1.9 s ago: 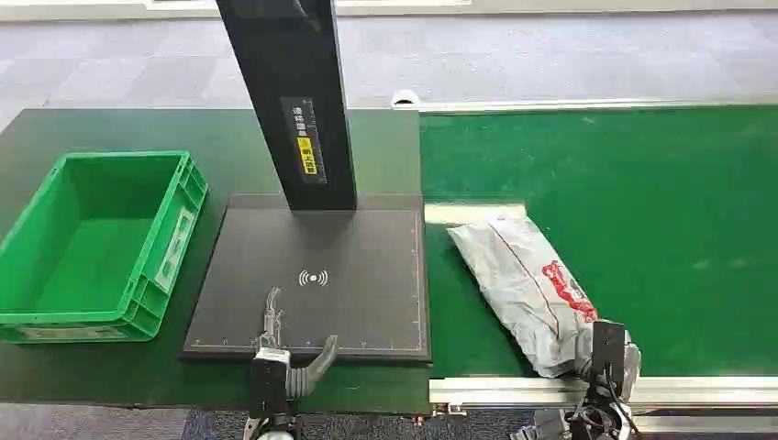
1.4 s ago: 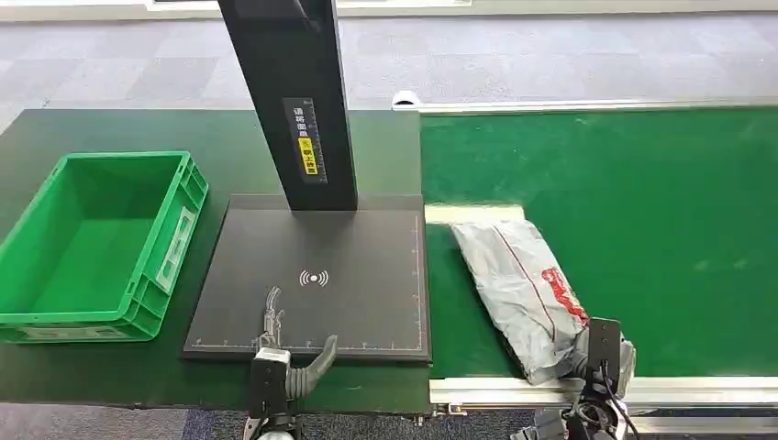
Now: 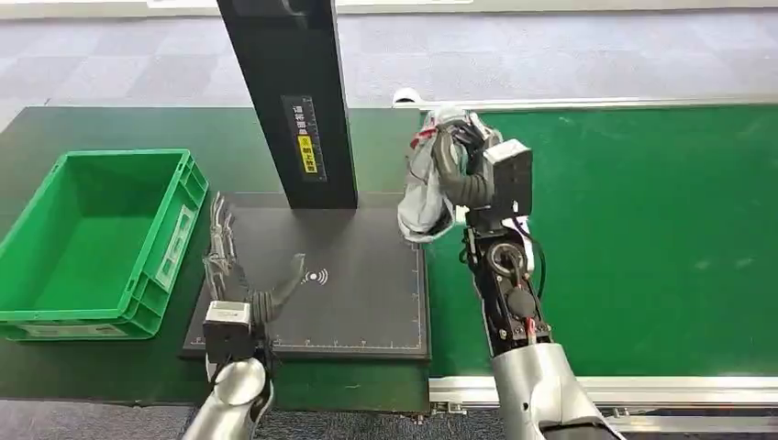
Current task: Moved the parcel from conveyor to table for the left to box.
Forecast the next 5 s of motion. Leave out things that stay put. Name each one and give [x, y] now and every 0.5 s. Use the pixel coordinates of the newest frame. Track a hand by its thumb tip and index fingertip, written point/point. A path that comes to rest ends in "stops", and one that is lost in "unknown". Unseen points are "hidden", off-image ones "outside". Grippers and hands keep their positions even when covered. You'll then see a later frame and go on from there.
white plastic parcel with red print: [440, 174] [379, 147] [338, 159] [282, 225] [267, 232] [253, 226] [248, 221] [289, 194] [326, 179] [349, 183] [348, 189]
white plastic parcel with red print: hidden hidden hidden hidden hidden hidden [776, 210] [774, 220] [773, 231] [772, 243] [771, 253]
left robot hand: [300, 256]/[220, 194] [287, 226]/[196, 161] [274, 225]/[182, 158] [231, 249]/[144, 167] [221, 248]/[130, 180] [222, 241]/[127, 182] [233, 228]/[145, 173] [286, 196]/[229, 124] [330, 182]/[300, 101] [352, 193]/[328, 114] [349, 197]/[302, 127]
right robot hand: [442, 131]/[455, 118] [380, 97]/[385, 79] [320, 122]/[319, 91] [248, 219]/[246, 151] [252, 241]/[268, 138] [257, 240]/[274, 140] [267, 237]/[284, 138] [293, 226]/[313, 131] [326, 214]/[352, 124] [362, 205]/[397, 124] [389, 214]/[427, 141]

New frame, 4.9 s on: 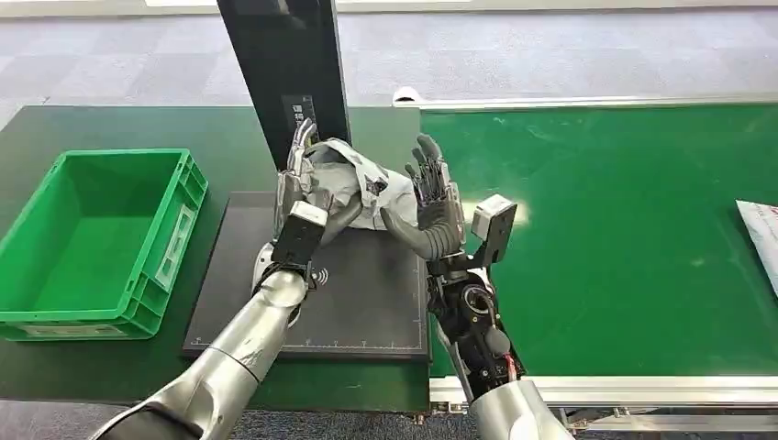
white plastic parcel with red print: [353, 187] [329, 197] [315, 206] [293, 208] [209, 182] [160, 177] [136, 174] [97, 142] [73, 136] [76, 164] [76, 184]
white plastic parcel with red print: [771, 252] [770, 261] [769, 268] [767, 274] [764, 279] [760, 282] [754, 283] [748, 284] [740, 284] [733, 285] [725, 286]
left robot hand: [360, 198]/[310, 120] [305, 194]/[271, 152] [271, 194]/[244, 168] [239, 194]/[208, 167] [138, 180]/[91, 156] [103, 174]/[53, 154] [75, 153]/[32, 137] [10, 115]/[0, 94] outside outside [65, 129]/[8, 124]
right robot hand: [384, 212]/[422, 136] [411, 226]/[450, 162] [428, 237]/[468, 180] [438, 249]/[478, 195] [453, 276]/[490, 230] [459, 288]/[495, 247] [459, 294]/[492, 253] [462, 297]/[497, 258] [466, 298]/[500, 260] stops

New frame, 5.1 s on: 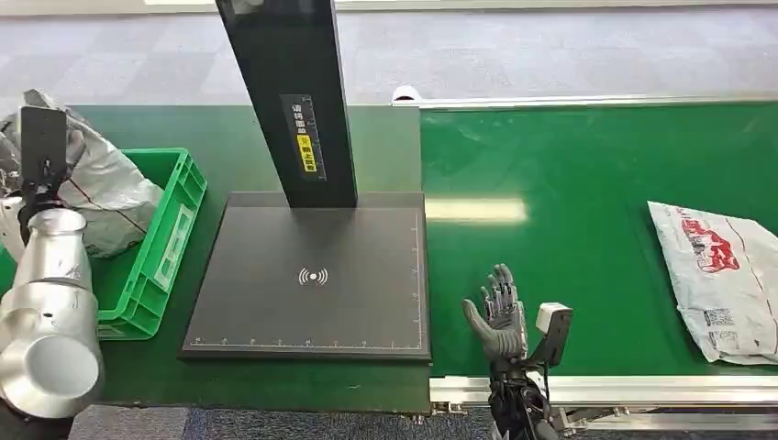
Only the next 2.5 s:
white plastic parcel with red print: [75, 182] [82, 176] [72, 198] [63, 205] stops
white plastic parcel with red print: [723, 286] [716, 286] [706, 286] [698, 287] [689, 287] [679, 287]
left robot hand: [75, 130]/[10, 122] [78, 101]/[4, 93] [93, 113]/[0, 87] [79, 123]/[0, 148] [300, 290]/[271, 217] [318, 330]/[295, 265]
right robot hand: [467, 301]/[501, 266] [469, 303]/[503, 269] [471, 305]/[506, 273] [472, 306]/[506, 275] [443, 312]/[474, 274] [422, 324]/[452, 278]

